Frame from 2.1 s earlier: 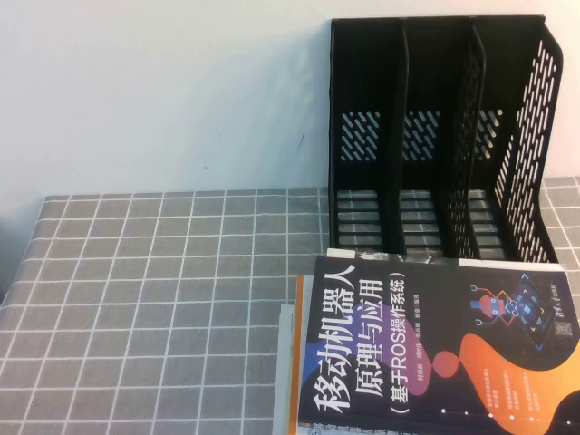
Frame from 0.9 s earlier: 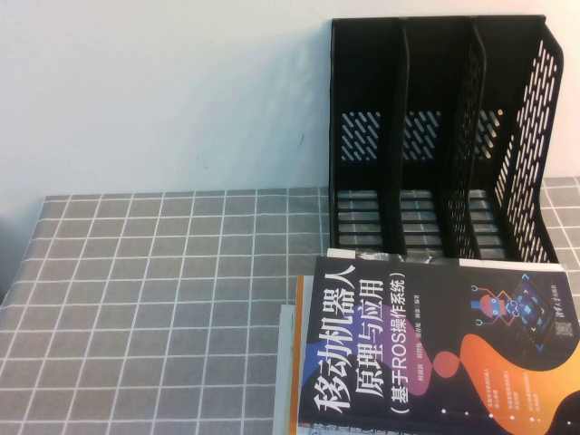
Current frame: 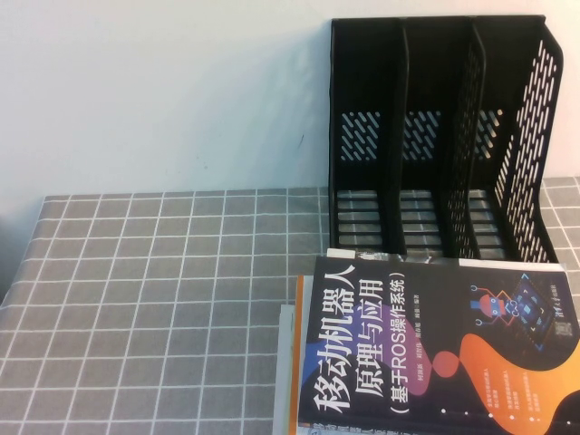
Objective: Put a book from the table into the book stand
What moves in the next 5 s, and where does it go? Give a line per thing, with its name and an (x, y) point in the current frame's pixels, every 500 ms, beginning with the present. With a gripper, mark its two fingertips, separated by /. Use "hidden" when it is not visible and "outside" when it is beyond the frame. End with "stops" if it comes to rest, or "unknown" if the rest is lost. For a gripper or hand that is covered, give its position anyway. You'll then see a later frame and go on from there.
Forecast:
dark book with orange and purple cover art: (441, 347) (441, 347) (425, 346) (399, 345) (381, 346) (379, 346) (379, 346) (379, 346) (378, 338) (360, 276) (333, 160)
robot's left gripper: outside (87, 316)/(87, 316) (180, 271)/(180, 271) (180, 242)/(180, 242) (223, 308)/(239, 279) (240, 362)/(257, 321) (242, 359)/(257, 317) (269, 345)/(284, 309) (276, 333)/(279, 327) (270, 256)/(275, 250) (258, 82)/(266, 76)
robot's right gripper: outside outside outside (530, 326)/(530, 326) (512, 330)/(512, 330) (512, 331)/(512, 331) (512, 331)/(512, 331) (512, 331)/(512, 331) (513, 330)/(513, 330) (541, 294)/(541, 294) (567, 280)/(567, 280)

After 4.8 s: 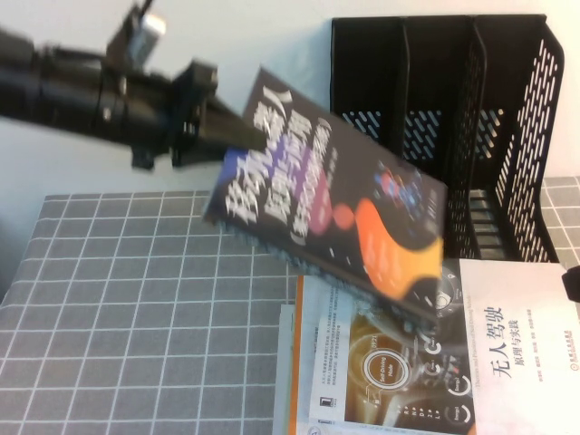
dark book with orange and purple cover art: (334, 200) (330, 100) (322, 125) (316, 126) (303, 122) (301, 108) (322, 111) (335, 146) (354, 159) (353, 161) (345, 161)
robot's left gripper: (260, 149)/(267, 142) (266, 45)/(275, 40) (264, 73)/(275, 69) (259, 86)/(269, 82) (240, 71)/(250, 69) (260, 22)/(270, 17) (294, 41)/(304, 37) (312, 86)/(323, 83) (291, 83)/(345, 76) (209, 31)/(210, 31) (177, 162)/(177, 162)
robot's right gripper: (567, 280)/(567, 280) (567, 284)/(567, 283) (562, 343)/(562, 343) (563, 333)/(563, 333) (560, 339)/(560, 338) (560, 333)/(561, 333) (563, 323)/(563, 323) (563, 322)/(563, 322) (565, 380)/(565, 380) outside outside

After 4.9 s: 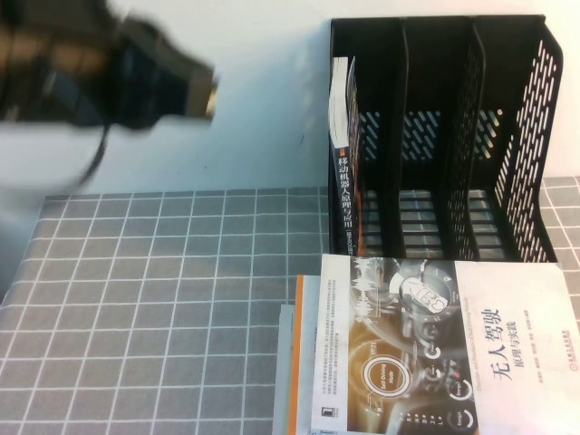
robot's left gripper: (195, 87)/(195, 87) (151, 246)/(152, 246) (147, 232)/(147, 232) (92, 275)/(92, 275) outside outside outside stops

